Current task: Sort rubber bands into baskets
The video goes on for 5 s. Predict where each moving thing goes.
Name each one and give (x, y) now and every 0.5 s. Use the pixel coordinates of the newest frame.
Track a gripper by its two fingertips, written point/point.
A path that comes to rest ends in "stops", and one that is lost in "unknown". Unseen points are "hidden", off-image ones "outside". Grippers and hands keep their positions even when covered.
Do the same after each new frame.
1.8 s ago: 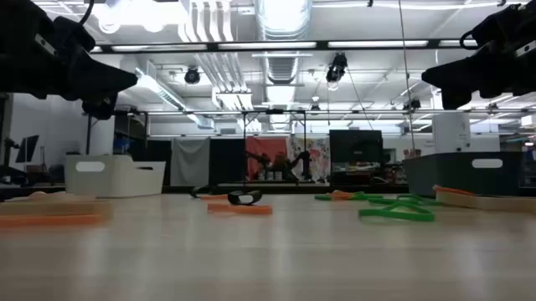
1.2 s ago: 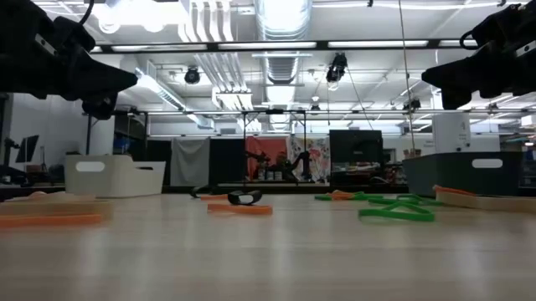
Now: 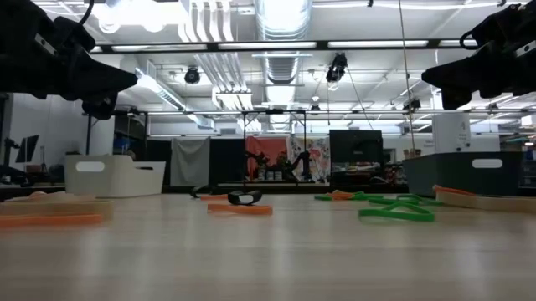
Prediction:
robot's left gripper: (136, 82)/(136, 82) (136, 82)/(136, 82) (136, 82)/(136, 82) (136, 82)/(136, 82) (136, 82)/(136, 82) (136, 82)/(136, 82) (136, 82)/(136, 82) (131, 12)/(131, 12) (154, 15)/(154, 15) (135, 90)/(135, 90) (106, 124)/(106, 124)
robot's right gripper: (426, 89)/(424, 90) (426, 89)/(424, 90) (426, 89)/(424, 90) (426, 89)/(424, 90) (426, 89)/(424, 90) (426, 89)/(424, 90) (426, 89)/(424, 90) (421, 48)/(419, 50) (404, 25)/(403, 27) (390, 47)/(390, 49) (389, 50)/(389, 51)

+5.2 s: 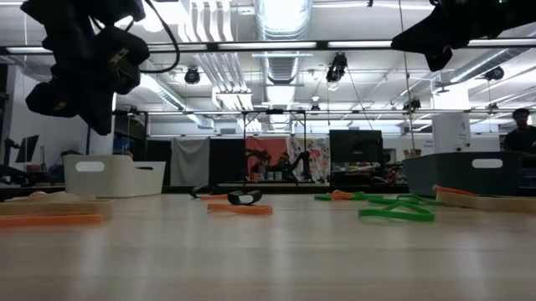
tan rubber band: (52, 198) (52, 198) (52, 198) (52, 198) (52, 198) (52, 198) (50, 198) (56, 194) (78, 172) (111, 125) (137, 84)
robot's left gripper: (103, 134)/(103, 134) (91, 151)/(91, 151) (75, 168)/(75, 168) (56, 186)/(72, 188) (59, 192)/(79, 193) (67, 193)/(86, 193) (54, 208)/(69, 211) (75, 205)/(75, 205) (118, 157)/(118, 157) (160, 91)/(160, 91) (152, 55)/(152, 55)
robot's right gripper: (389, 50)/(389, 51) (389, 50)/(389, 51) (392, 59)/(392, 60) (391, 61)/(390, 62) stops

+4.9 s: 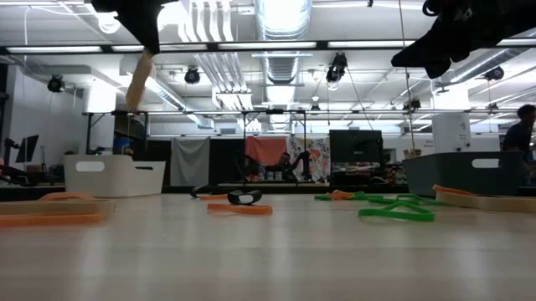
tan rubber band: (140, 81) (128, 95) (125, 110) (116, 138) (121, 146) (125, 153) (126, 154) hidden hidden hidden hidden
robot's left gripper: (156, 54)/(156, 54) (140, 74)/(140, 74) (135, 92)/(135, 92) (120, 126)/(120, 126) (126, 133)/(126, 133) (124, 134)/(124, 134) (122, 131)/(124, 132) (121, 130)/(125, 133) (159, 122)/(162, 124) (180, 43)/(179, 41) (169, 24)/(167, 22)
robot's right gripper: (392, 64)/(391, 66) (392, 64)/(391, 66) (392, 66)/(392, 67) (392, 66)/(392, 67) (392, 66)/(392, 67) (393, 68)/(392, 69) (393, 68)/(392, 69) (393, 68)/(392, 69) (393, 71)/(392, 72) (382, 77)/(382, 78) (334, 50)/(334, 52)

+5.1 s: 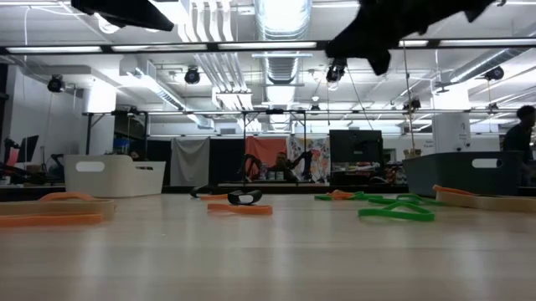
robot's left gripper: (172, 26)/(168, 24) (178, 44)/(177, 42) (177, 55)/(178, 55) stops
robot's right gripper: (323, 55)/(323, 57) (281, 81)/(282, 83) (267, 131)/(268, 131) (253, 161)/(254, 161) (243, 160)/(254, 159) (242, 166)/(257, 165) (244, 169)/(260, 168) (236, 156)/(251, 156) (222, 170)/(237, 168) (244, 187)/(259, 183) (248, 194)/(261, 190)

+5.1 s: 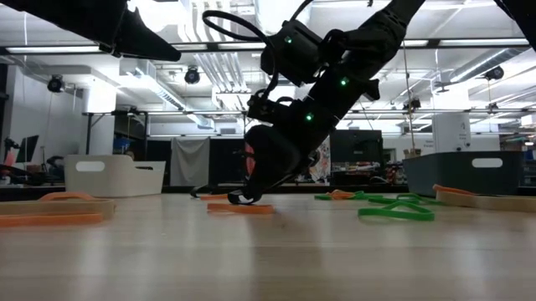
black band with white patch: (245, 197) (244, 197) (243, 197) (282, 140) (322, 82) (444, 30) hidden hidden hidden hidden hidden
robot's right gripper: (248, 194)/(260, 190) (242, 200)/(253, 197) (240, 203)/(249, 201) (247, 191)/(247, 191) (292, 93)/(292, 93) (456, 10)/(456, 10) outside outside outside outside outside

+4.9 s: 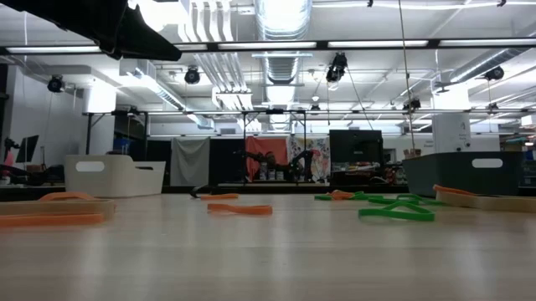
orange rubber band: (240, 209) (240, 209) (240, 209) (240, 209) (240, 209) (240, 209) (240, 209) (239, 208) (234, 202) (229, 136) (88, 54)
robot's left gripper: (179, 57)/(180, 55) (179, 57)/(180, 55) (181, 54)/(180, 51) (189, 55)/(186, 50) (196, 113)/(189, 111) (227, 181)/(220, 187) (227, 200)/(219, 210) (217, 212)/(216, 213) (216, 195)/(216, 195) (217, 117)/(217, 117) (61, 23)/(61, 23)
robot's right gripper: outside outside outside outside (395, 47)/(398, 51) (391, 68)/(395, 70) stops

